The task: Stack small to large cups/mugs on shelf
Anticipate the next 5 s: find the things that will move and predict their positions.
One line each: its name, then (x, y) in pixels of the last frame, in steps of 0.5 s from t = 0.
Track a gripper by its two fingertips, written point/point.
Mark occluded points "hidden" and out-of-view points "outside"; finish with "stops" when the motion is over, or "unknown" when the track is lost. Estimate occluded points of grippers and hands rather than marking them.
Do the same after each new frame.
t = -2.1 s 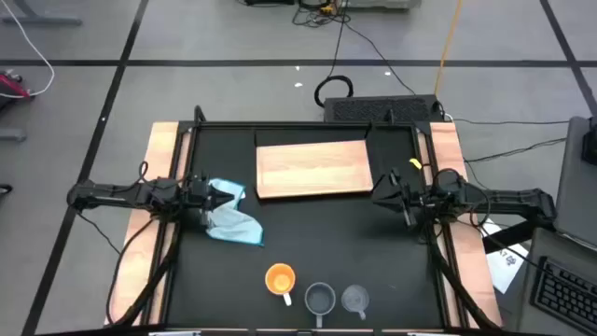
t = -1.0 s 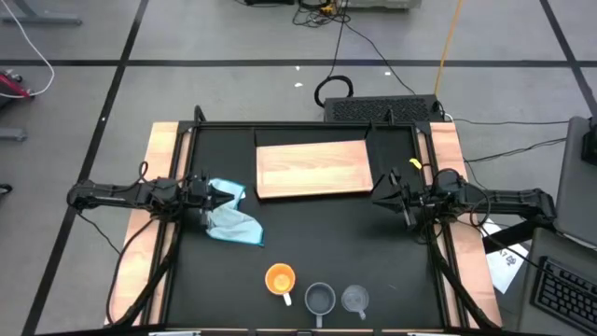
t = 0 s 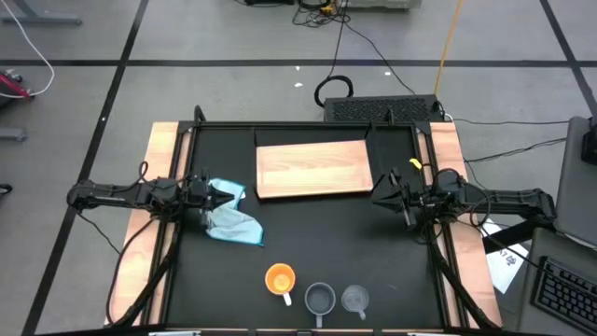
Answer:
right gripper: (373, 203)/(372, 201) (373, 203)/(372, 201) (373, 203)/(372, 201) (373, 203)/(372, 201) (374, 205)/(373, 203) (375, 210)/(374, 209) (376, 216)/(375, 214) (370, 229)/(369, 227) (365, 246)/(363, 243) (361, 263)/(359, 260) (354, 279)/(351, 276)

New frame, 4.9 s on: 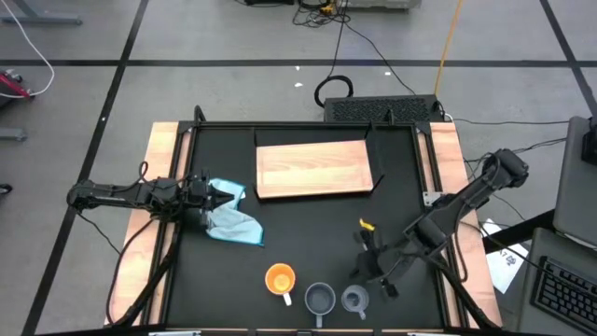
clear plastic cup: (355, 300) (355, 300) (355, 300) (355, 300) (355, 300) (354, 301) (355, 300) (355, 300) (354, 297) (352, 293) (354, 280)
right gripper: (353, 278)/(350, 275) (359, 285)/(354, 279) (361, 290)/(351, 279) (362, 294)/(348, 280) (361, 299)/(345, 284) (361, 303)/(343, 288) (360, 304)/(343, 290) (360, 303)/(345, 290) (358, 300)/(344, 288) (356, 297)/(343, 285) (360, 285)/(349, 272)

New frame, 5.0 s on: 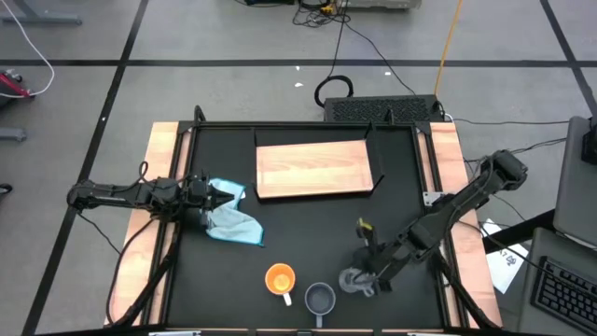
clear plastic cup: (354, 280) (362, 265) (360, 259) (348, 251) (342, 246) (330, 240) (324, 231) (319, 217) (312, 192) (307, 182) (296, 177)
right gripper: (360, 285)/(349, 272) (368, 268)/(358, 254) (367, 262)/(357, 247) (354, 253)/(346, 238) (348, 248)/(340, 233) (336, 243)/(326, 229) (329, 234)/(320, 220) (324, 219)/(315, 205) (316, 193)/(310, 180) (309, 183)/(304, 170) (298, 181)/(295, 167)

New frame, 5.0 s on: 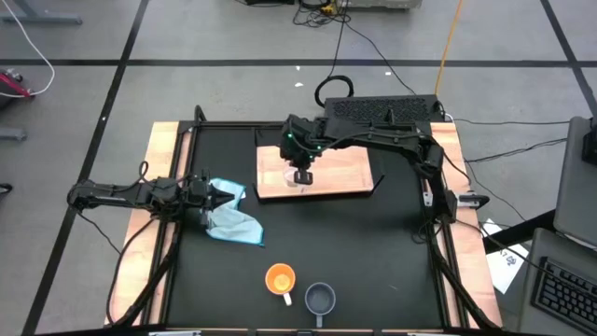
right gripper: (298, 181)/(295, 167) (295, 182)/(292, 168) (294, 182)/(291, 168) (294, 183)/(292, 168) (295, 183)/(292, 168) (296, 184)/(293, 167) (296, 186)/(293, 164) (295, 183)/(292, 161) (297, 172)/(295, 154) (308, 168)/(307, 162) (345, 180)/(345, 178)

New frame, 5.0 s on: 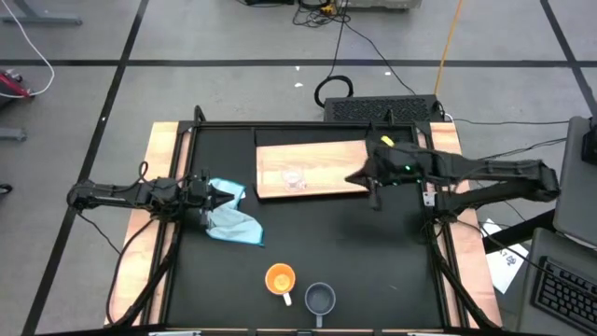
left gripper: (234, 198)/(234, 196) (234, 198)/(234, 196) (234, 198)/(234, 196) (234, 197)/(234, 195) (233, 194)/(233, 192) (232, 192)/(232, 190) (234, 190)/(234, 189) (252, 183)/(252, 180) (276, 170)/(276, 167) (297, 158)/(297, 155) (299, 159)/(298, 153)
right gripper: (345, 180)/(345, 178) (357, 193)/(357, 191) (358, 201)/(358, 198) (358, 207)/(358, 205) (359, 214)/(359, 212) stops

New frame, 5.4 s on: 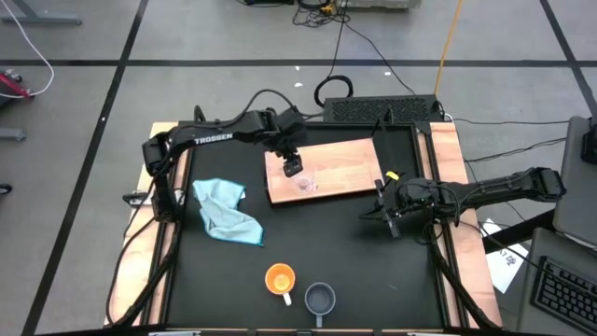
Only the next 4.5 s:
clear plastic cup: (304, 179) (304, 179) (304, 179) (303, 180) (302, 180) (295, 180) (291, 182) stops
left gripper: (297, 162)/(295, 152) (297, 168)/(293, 155) (296, 170)/(294, 159) (296, 170)/(295, 163) (296, 170)/(296, 167) (291, 168)/(292, 165) (289, 169)/(291, 166) (287, 172)/(288, 169) (285, 175)/(287, 171) (286, 177)/(289, 169)

